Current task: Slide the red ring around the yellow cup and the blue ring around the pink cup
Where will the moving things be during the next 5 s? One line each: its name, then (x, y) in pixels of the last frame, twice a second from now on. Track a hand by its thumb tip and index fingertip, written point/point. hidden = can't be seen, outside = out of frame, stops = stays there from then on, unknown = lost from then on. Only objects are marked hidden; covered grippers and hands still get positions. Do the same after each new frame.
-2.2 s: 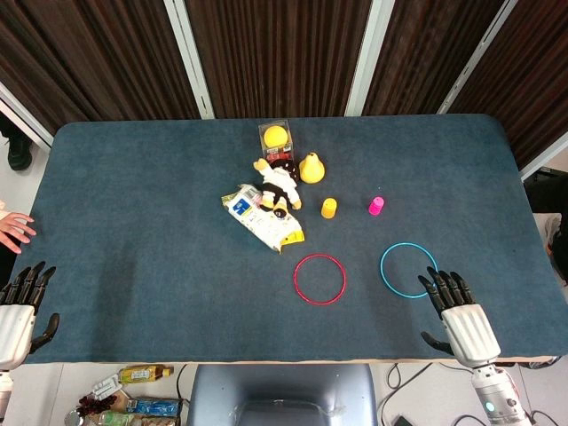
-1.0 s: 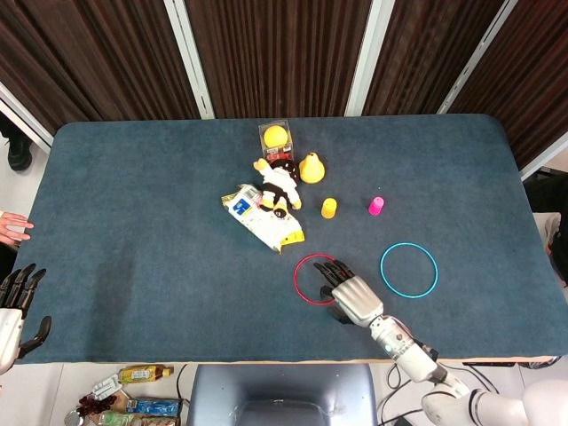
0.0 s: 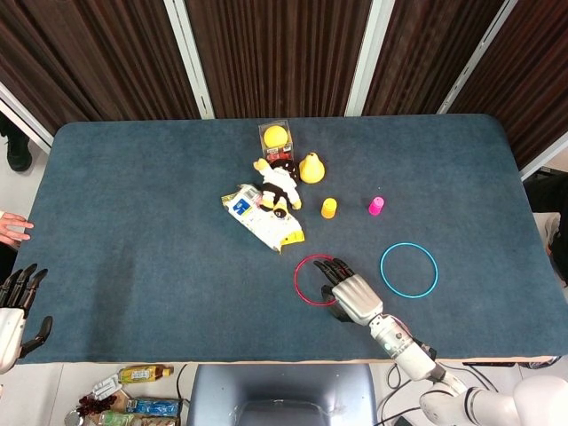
red ring: (319, 280) (317, 282) (313, 282) (311, 277) (311, 260) (324, 230) (340, 209) (335, 213) stops
right robot hand: (324, 287)/(314, 261) (325, 288)/(314, 262) (323, 286)/(312, 260) (322, 280)/(312, 254) (324, 264)/(315, 235) (337, 236)/(330, 205) (349, 211)/(346, 182) (346, 232)/(337, 191) (363, 273)/(348, 223) (389, 303)/(371, 253) (407, 293)/(397, 255)
human hand: (15, 244)/(29, 237) (10, 245)/(10, 233) (11, 245)/(11, 234) (11, 245)/(11, 234) (9, 248)/(10, 237) (8, 251)/(8, 241) stops

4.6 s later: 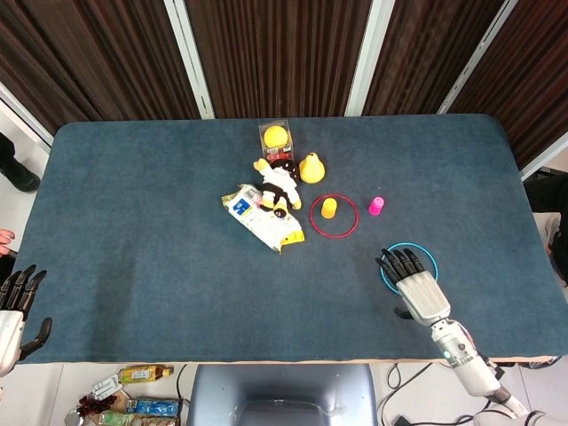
blue ring: (409, 270) (409, 270) (409, 270) (409, 270) (409, 271) (410, 271) (410, 268) (403, 249) (390, 216) (383, 203) (384, 210)
right robot hand: (395, 309)/(376, 258) (410, 289)/(402, 254) (420, 278)/(417, 252) (419, 278)/(416, 252) (419, 279)/(415, 253) (417, 280)/(414, 254) (416, 278)/(413, 252) (412, 261)/(408, 232) (398, 227)/(396, 199) (391, 220)/(388, 187) (403, 256)/(397, 209)

